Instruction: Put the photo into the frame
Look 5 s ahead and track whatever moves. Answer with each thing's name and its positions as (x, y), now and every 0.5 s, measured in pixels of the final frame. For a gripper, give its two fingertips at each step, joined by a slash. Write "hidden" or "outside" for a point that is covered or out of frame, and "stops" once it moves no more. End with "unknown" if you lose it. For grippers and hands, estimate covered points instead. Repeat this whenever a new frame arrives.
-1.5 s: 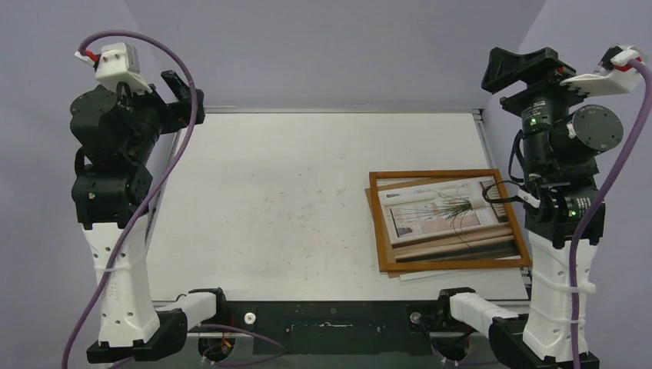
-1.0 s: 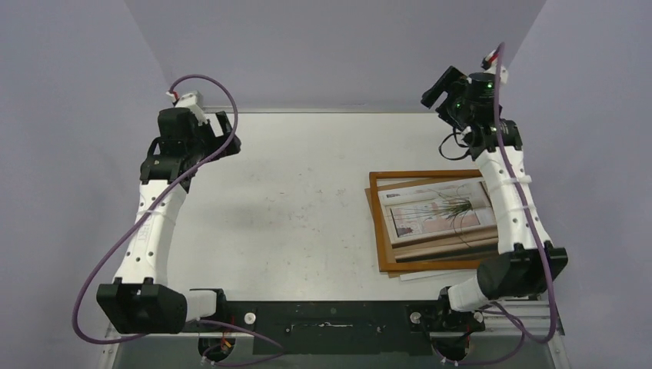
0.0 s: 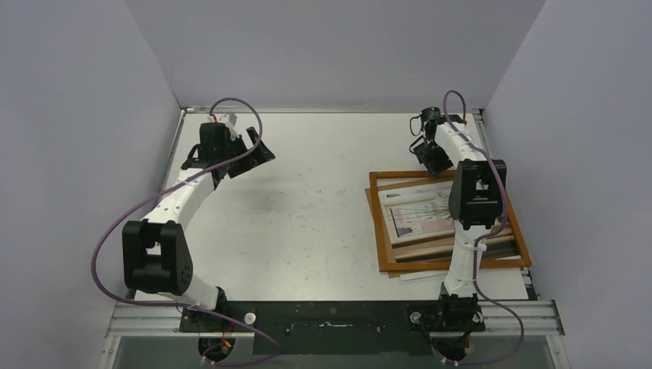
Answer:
wooden picture frame: (445, 219) (445, 219) (445, 219) (447, 219) (447, 210) (440, 205) (429, 206) (420, 207) (415, 205) stops
robot's left gripper: (251, 166)/(274, 155) (257, 168)/(280, 158) (259, 170)/(282, 160) (261, 169)/(284, 160) (277, 170)/(300, 163) (331, 171)/(350, 173) (344, 181)/(353, 183) (345, 188)/(348, 189) (340, 186)/(343, 188) (336, 189)/(339, 191) (335, 190)/(338, 192)
robot's right gripper: (423, 164)/(433, 178) (445, 165)/(451, 180) (443, 165)/(448, 178) (443, 171)/(445, 177) (446, 154)/(448, 161) (424, 149)/(427, 156) (416, 148)/(419, 155) (406, 148)/(410, 155) (401, 149)/(409, 164) (390, 153)/(397, 167) (386, 147)/(391, 160)

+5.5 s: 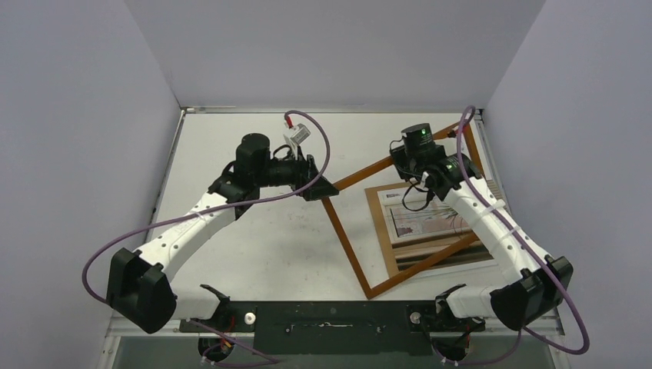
wooden picture frame: (414, 202) (420, 176) (351, 158) (288, 149) (268, 155) (279, 162) (293, 170) (307, 178) (318, 185) stops
robot's left gripper: (328, 180)/(339, 190) (292, 138)/(313, 158) (231, 136)/(263, 130) (220, 161)/(244, 146) (220, 171)/(241, 155) (240, 184)/(259, 170) (275, 182)/(295, 174) (270, 175)/(289, 169) (259, 174)/(276, 168) (268, 172)/(281, 168) (271, 170)/(275, 169)
robot's right gripper: (392, 153)/(396, 161) (390, 123)/(395, 131) (320, 118)/(325, 124) (267, 102)/(269, 108) (252, 116)/(253, 122) (283, 123)/(285, 128) (319, 136)/(322, 143) (327, 151)/(333, 164) (339, 172)/(352, 185) (341, 181)/(354, 191) (342, 179)/(354, 189)

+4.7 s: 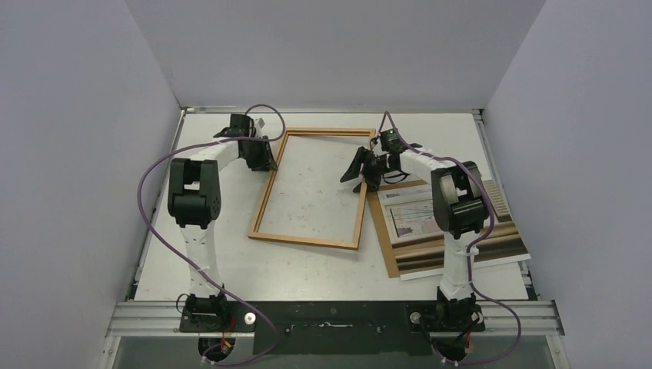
wooden picture frame: (316, 187) (314, 187) (302, 186) stops
robot's left gripper: (270, 170)/(276, 168) (266, 172)/(270, 171) (249, 176)/(253, 175) (239, 176)/(254, 172) (277, 160)/(295, 159) (337, 189)/(353, 188) (349, 190)/(363, 188) (351, 189)/(365, 188) (355, 191)/(368, 191) (355, 192)/(369, 192) (364, 180)/(377, 180)
robot's right gripper: (341, 181)/(353, 190) (343, 176)/(356, 187) (348, 177)/(362, 187) (380, 149)/(398, 159) (430, 197)/(455, 217) (428, 235)/(454, 256) (410, 237)/(433, 255) (393, 218)/(414, 236) (465, 226)/(485, 252) (479, 248)/(490, 278) (477, 243)/(484, 274)

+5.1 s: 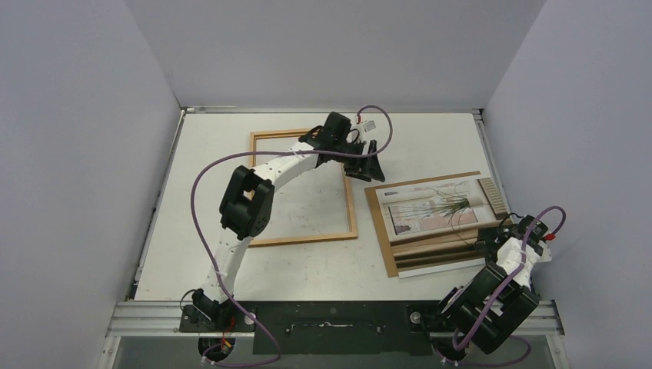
plant photo print: (447, 223) (441, 218) (430, 207) (420, 199) (417, 195) (416, 192) (415, 189) (413, 188) (411, 187) stops
brown backing board: (436, 222) (432, 218) (421, 209) (411, 201) (407, 197) stops
robot's left gripper: (372, 180)/(385, 179) (397, 205)/(408, 207) (386, 196)/(399, 200) (373, 187)/(387, 190) (370, 183)/(384, 184) (368, 182)/(381, 182) (368, 181)/(380, 182) (366, 181)/(379, 181) (364, 180)/(377, 179) (363, 179)/(376, 177) (357, 177)/(372, 176)
robot's right gripper: (478, 241)/(484, 271) (472, 234)/(479, 263) (461, 222)/(466, 250) (444, 218)/(445, 239) (431, 216)/(434, 234) (427, 214)/(428, 225) (425, 217)/(425, 221) (422, 215)/(423, 220) (419, 215)/(420, 219) (420, 212)/(421, 214) (436, 210)/(437, 212)

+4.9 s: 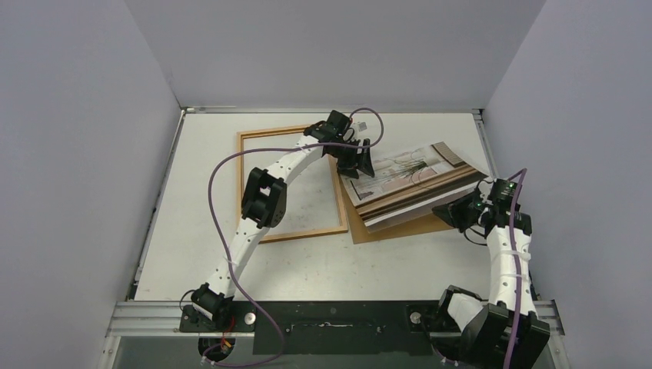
plant photo print: (412, 182) (411, 179) (406, 191) (404, 196) stops
clear plastic sheet: (412, 191) (423, 199) (438, 207) (442, 199) (434, 188) (424, 189) (417, 191) (413, 191) (410, 191) (408, 192) (400, 185)
robot's left gripper: (358, 177)/(372, 176) (357, 178)/(372, 177) (353, 178)/(369, 178) (351, 178)/(368, 179) (344, 138)/(362, 145) (373, 144)/(387, 170) (395, 159)/(405, 190) (402, 181)/(409, 205) (409, 188)/(412, 198) (408, 188)/(409, 190) (397, 157)/(399, 159)
robot's right gripper: (434, 209)/(435, 211) (462, 208)/(463, 211) (481, 197)/(483, 199) (489, 175)/(491, 178) (482, 163)/(483, 166) (471, 163)/(472, 166) (464, 162)/(465, 165) (463, 164)/(464, 166) (460, 162)/(461, 165) (451, 152)/(458, 172) (453, 100)/(461, 135)

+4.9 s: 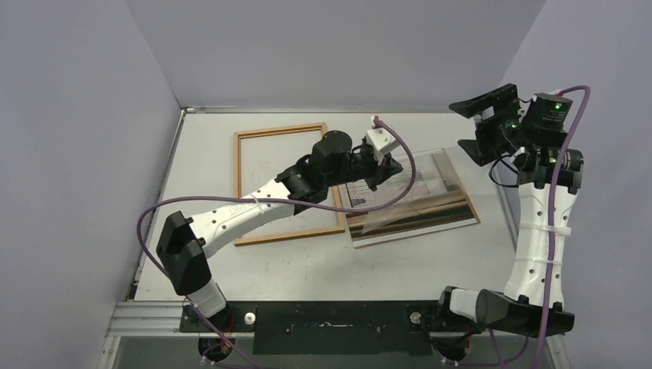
clear plastic sheet: (402, 188) (385, 161) (361, 153) (343, 168) (332, 180) (334, 189) (336, 197) (355, 193) (377, 177) (345, 167) (311, 160)
robot's left gripper: (401, 165)/(402, 167) (373, 113)/(375, 114) (359, 94)/(361, 95) (347, 117)/(348, 119) (326, 131)/(326, 134) (324, 140)/(324, 142) (319, 138)/(319, 141) (304, 105)/(317, 145) (266, 89)/(299, 111) (230, 88)/(268, 92) (207, 149)/(232, 136)
robot's right gripper: (451, 106)/(460, 141) (450, 110)/(455, 139) (420, 116)/(435, 129) (370, 141)/(386, 112) (373, 187)/(376, 167) (376, 184)/(376, 180) (371, 193)/(371, 187) (373, 190)/(373, 187) (360, 160)/(361, 158) (331, 127)/(332, 127) (318, 125)/(319, 126)

